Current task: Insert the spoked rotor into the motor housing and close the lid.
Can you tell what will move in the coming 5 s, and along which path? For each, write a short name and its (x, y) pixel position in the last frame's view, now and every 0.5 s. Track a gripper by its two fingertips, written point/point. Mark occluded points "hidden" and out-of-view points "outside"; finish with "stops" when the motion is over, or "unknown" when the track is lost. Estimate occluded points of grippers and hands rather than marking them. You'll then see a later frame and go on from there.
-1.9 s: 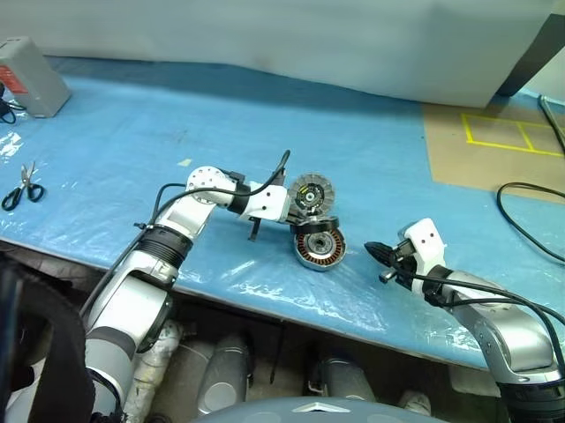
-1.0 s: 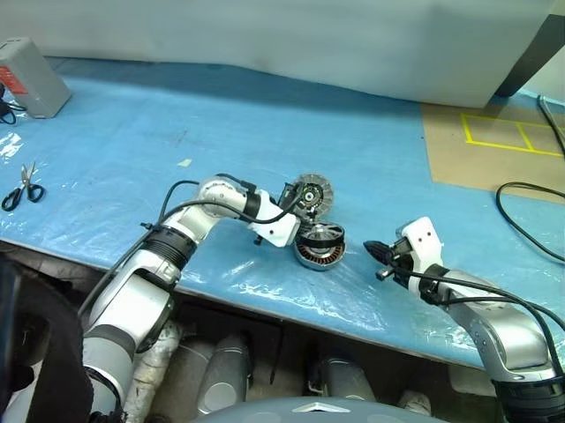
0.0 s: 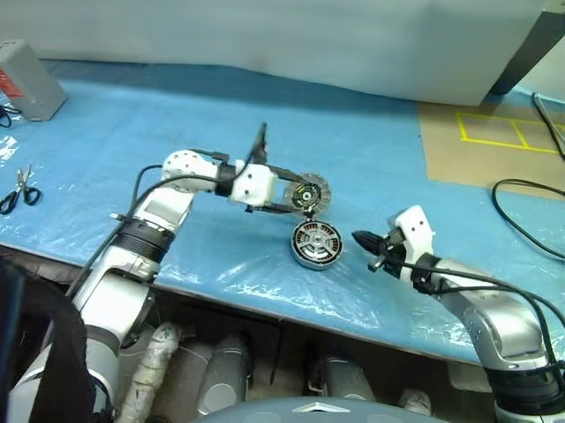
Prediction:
round silver motor lid: (308, 195) (311, 196) (317, 200) (325, 207) (325, 229) (326, 241) (320, 242) (320, 241) (318, 241) (313, 237) (313, 237)
left gripper: (302, 211)/(308, 182) (286, 179)/(278, 161) (295, 180)/(285, 166) (326, 193)/(319, 180) (333, 230)/(336, 212) (334, 252)/(337, 233) (293, 215)/(293, 195) (261, 218)/(258, 199) (216, 211)/(208, 200) (247, 256)/(242, 239) (262, 234)/(257, 216)
right gripper: (351, 234)/(354, 232) (312, 231)/(314, 227) (318, 230)/(320, 228) (333, 226)/(336, 224) (346, 225)/(350, 222) (346, 225)/(349, 221) (327, 238)/(335, 228) (311, 255)/(330, 223) (307, 249)/(321, 222) (300, 245)/(313, 219) (300, 245)/(313, 220)

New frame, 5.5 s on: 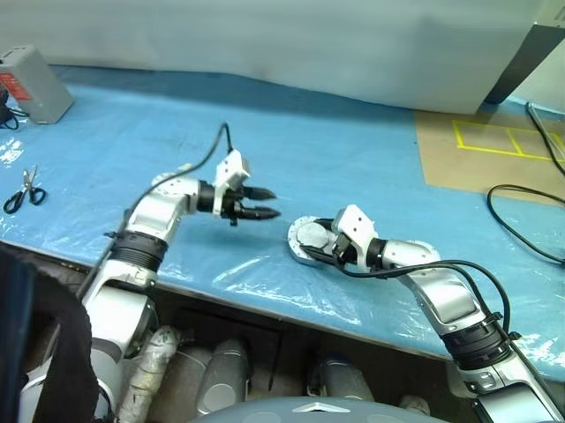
round motor housing: (313, 241) (316, 243) (318, 245) (322, 247) (321, 247) (317, 245) (313, 242) (298, 213) (296, 211) stops
round silver motor lid: (313, 238) (316, 240) (318, 241) (322, 243) (321, 242) (317, 240) (313, 238) (298, 210) (295, 204) stops
left gripper: (281, 213)/(276, 196) (300, 231)/(298, 226) (303, 233)/(300, 229) (306, 235)/(305, 231) (305, 235)/(303, 230) (300, 234)/(298, 230) (296, 233)/(294, 228) (285, 197)/(283, 193) (238, 144)/(236, 141) (264, 169)/(261, 167) (281, 184)/(278, 181)
right gripper: (299, 246)/(313, 221) (302, 247)/(317, 222) (304, 249)/(319, 224) (319, 226)/(339, 210) (336, 225)/(353, 224) (330, 231)/(340, 236) (324, 234)/(329, 244) (311, 216)/(315, 226) (308, 220)/(310, 228) (315, 217)/(317, 224) (307, 211)/(311, 221)

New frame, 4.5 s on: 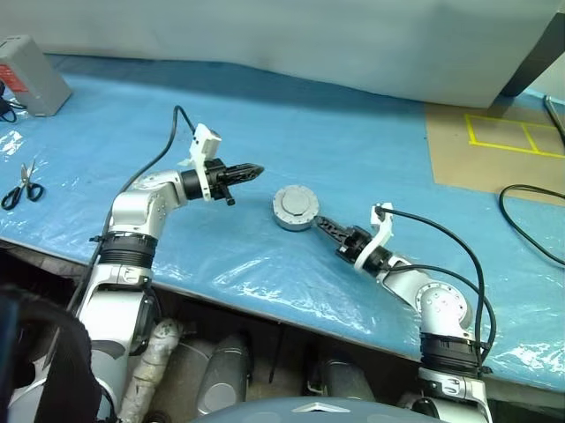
round motor housing: (296, 210) (294, 210) (295, 210) (296, 210) (298, 211) (297, 211) (294, 209) (290, 207) (282, 198) (277, 187) (274, 186)
round silver motor lid: (296, 204) (294, 205) (295, 206) (296, 206) (298, 206) (297, 205) (294, 204) (290, 202) (282, 195) (277, 184) (274, 184)
left gripper: (264, 169)/(261, 167) (281, 184)/(278, 181) (279, 187)/(276, 183) (284, 189)/(282, 185) (290, 191)/(287, 188) (289, 191)/(286, 188) (283, 190)/(281, 187) (287, 182)/(284, 179) (266, 167)/(266, 161) (241, 179)/(244, 170) (254, 190)/(260, 181)
right gripper: (315, 217)/(317, 224) (307, 211)/(311, 221) (307, 213)/(310, 223) (307, 215)/(310, 225) (306, 218)/(310, 226) (303, 213)/(307, 224) (303, 208)/(307, 220) (300, 206)/(305, 219) (296, 193)/(301, 207) (295, 178)/(301, 194) (293, 176)/(300, 192)

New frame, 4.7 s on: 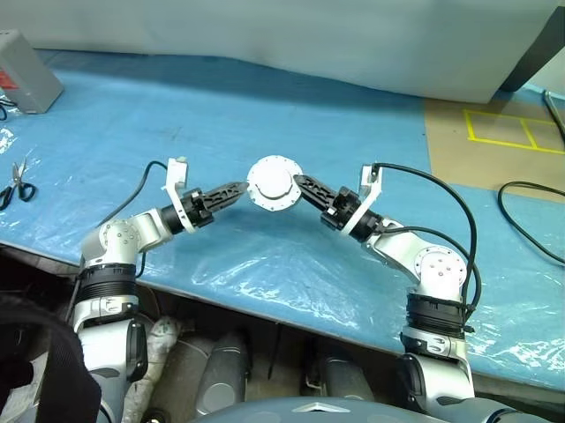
round motor housing: (275, 185) (273, 187) (272, 188) (271, 190) (269, 189) (248, 175) (206, 162) (197, 176) (192, 178) stops
round silver motor lid: (275, 183) (273, 185) (272, 187) (271, 189) (269, 187) (248, 173) (205, 158) (196, 171) (191, 173) stops
left gripper: (244, 189)/(249, 183) (261, 190)/(267, 180) (278, 190)/(285, 177) (280, 192)/(286, 180) (276, 191)/(283, 179) (253, 177)/(259, 165) (214, 163)/(217, 149) (182, 174)/(185, 163) (183, 168)/(186, 160) (268, 179)/(264, 164) (292, 205)/(273, 179)
right gripper: (293, 175)/(300, 191) (292, 176)/(299, 192) (291, 177)/(299, 193) (290, 179)/(297, 195) (289, 172)/(296, 189) (291, 165)/(298, 183) (292, 168)/(298, 185) (289, 171)/(297, 187) (302, 171)/(309, 184) (324, 174)/(338, 178) (321, 183)/(352, 176)

